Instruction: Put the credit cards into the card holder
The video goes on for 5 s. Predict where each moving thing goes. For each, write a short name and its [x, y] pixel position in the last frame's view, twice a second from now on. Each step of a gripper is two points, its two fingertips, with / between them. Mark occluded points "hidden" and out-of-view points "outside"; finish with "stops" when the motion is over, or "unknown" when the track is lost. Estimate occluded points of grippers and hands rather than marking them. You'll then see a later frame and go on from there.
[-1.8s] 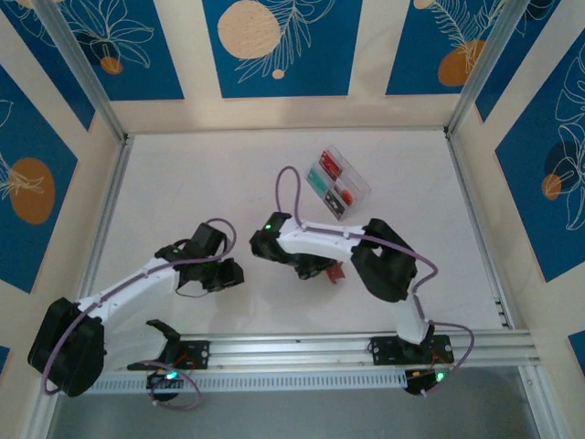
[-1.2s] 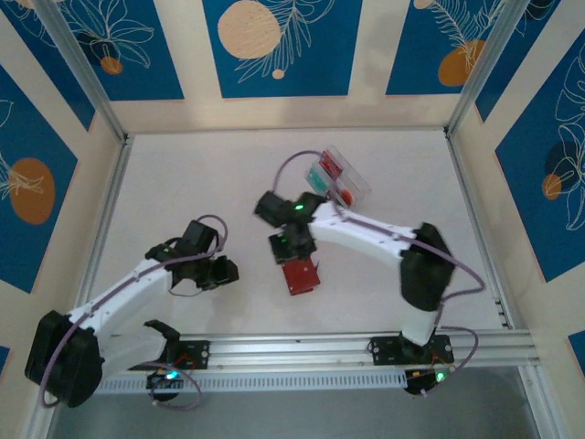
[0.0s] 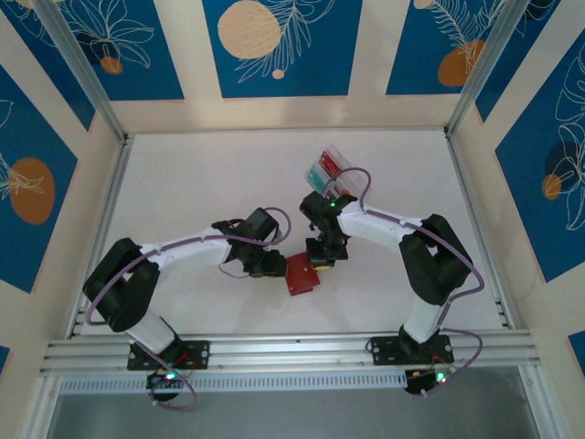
robot's left gripper: [274, 275]/[283, 275] [274, 275]/[284, 275] [281, 281]/[291, 282] [285, 283]/[294, 284] [285, 283]/[295, 284] [286, 283]/[295, 284] [286, 283]/[295, 284] [286, 283]/[295, 284] [285, 284]/[295, 283] [280, 284]/[290, 280] [280, 284]/[289, 280]
robot's right gripper: [319, 267]/[319, 267] [316, 266]/[316, 266] [317, 275]/[318, 275] [319, 275]/[323, 276] [316, 274]/[324, 276] [320, 279]/[323, 280] [318, 279]/[318, 279] [312, 280]/[312, 280] [309, 281]/[310, 281] [307, 279]/[307, 279] [303, 276]/[303, 276]

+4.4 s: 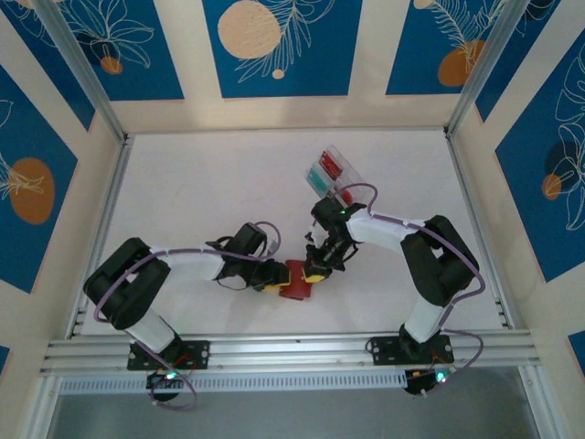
red leather card holder: [297, 280] [295, 278] [294, 277] [294, 277] [293, 277] [293, 277] [292, 277] [288, 271] stops
robot's left gripper: [280, 285]/[289, 282] [280, 283]/[289, 280] [281, 284]/[290, 281] [281, 284]/[290, 281] [281, 284]/[289, 281] [281, 284]/[289, 281] [280, 284]/[289, 281] [275, 280]/[284, 276] [269, 275]/[277, 271] [264, 274]/[272, 269] [263, 275]/[271, 270]
robot's right gripper: [307, 280]/[308, 280] [303, 277]/[303, 277] [300, 278]/[300, 278] [299, 277]/[299, 277] [299, 277]/[300, 278] [298, 279]/[299, 279] [297, 279]/[298, 280] [290, 267]/[293, 267] [288, 266]/[296, 266] [290, 269]/[297, 268] [295, 266]/[297, 266]

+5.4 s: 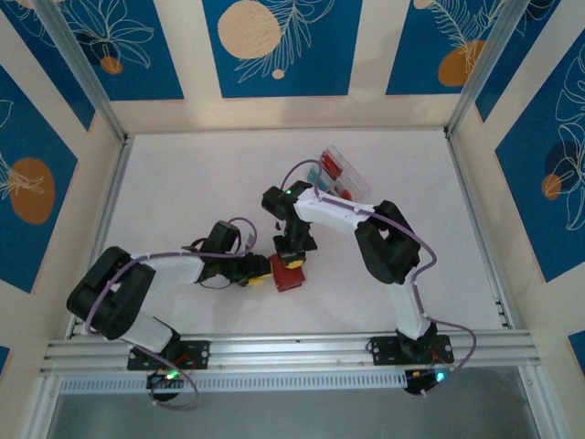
robot's left gripper: [264, 277]/[272, 272] [267, 277]/[275, 272] [269, 277]/[277, 272] [273, 275]/[281, 270] [276, 274]/[283, 269] [277, 273]/[284, 268] [276, 273]/[284, 269] [278, 262]/[281, 260] [284, 264]/[285, 263] stops
robot's right gripper: [293, 266]/[294, 266] [291, 267]/[291, 267] [290, 269]/[290, 269] [290, 267]/[290, 267] [292, 269]/[292, 269] [294, 275]/[294, 275] [294, 275]/[294, 275] [293, 265]/[293, 265] [295, 268]/[295, 268] [305, 262]/[307, 263] [292, 259]/[300, 260]

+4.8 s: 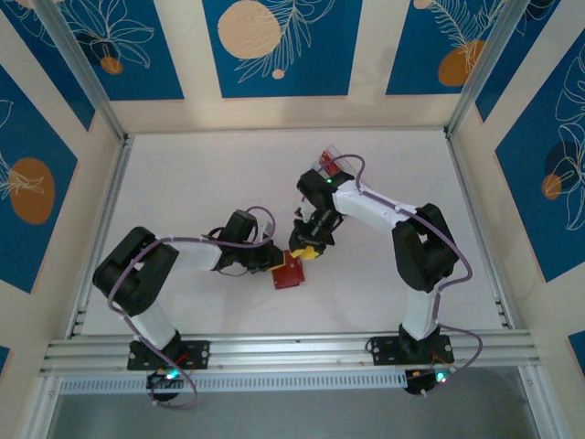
robot's left gripper: [285, 264]/[286, 263] [285, 264]/[286, 263] [285, 264]/[287, 263] [286, 264]/[287, 263] [287, 263]/[289, 263] [288, 263]/[290, 262] [277, 265]/[280, 262] [271, 270]/[274, 268] stops
robot's right gripper: [295, 256]/[304, 258] [297, 266]/[306, 266] [297, 265]/[303, 265] [301, 265]/[301, 265] [298, 265]/[299, 265] [296, 268]/[296, 268] [298, 268]/[298, 268] [295, 266]/[296, 266] [293, 268]/[293, 268] [291, 272]/[292, 272] [291, 274]/[292, 274]

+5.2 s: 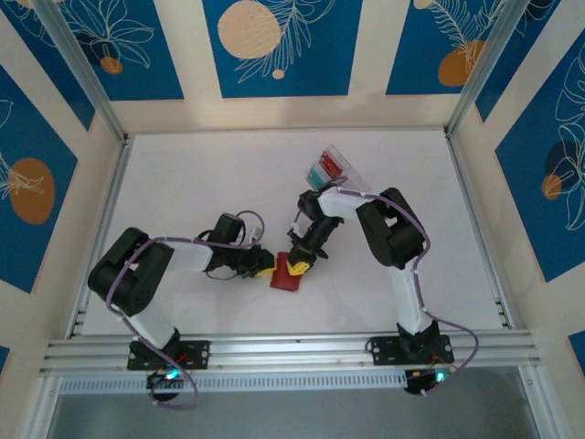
robot's left gripper: [275, 270]/[278, 268] [276, 271]/[279, 268] [277, 270]/[280, 268] [278, 270]/[281, 268] [278, 268]/[281, 266] [263, 255]/[278, 249] [188, 220]/[219, 212] [162, 213]/[196, 209] [152, 215]/[184, 209] [155, 213]/[188, 207] [161, 206]/[194, 204]
robot's right gripper: [291, 274]/[292, 274] [291, 274]/[291, 274] [288, 274]/[288, 274] [284, 273]/[284, 273] [282, 262]/[283, 262] [289, 248]/[302, 247] [340, 208]/[372, 209] [376, 210]/[408, 210] [376, 202]/[405, 201] [381, 207]/[408, 208] [364, 208]/[391, 205]

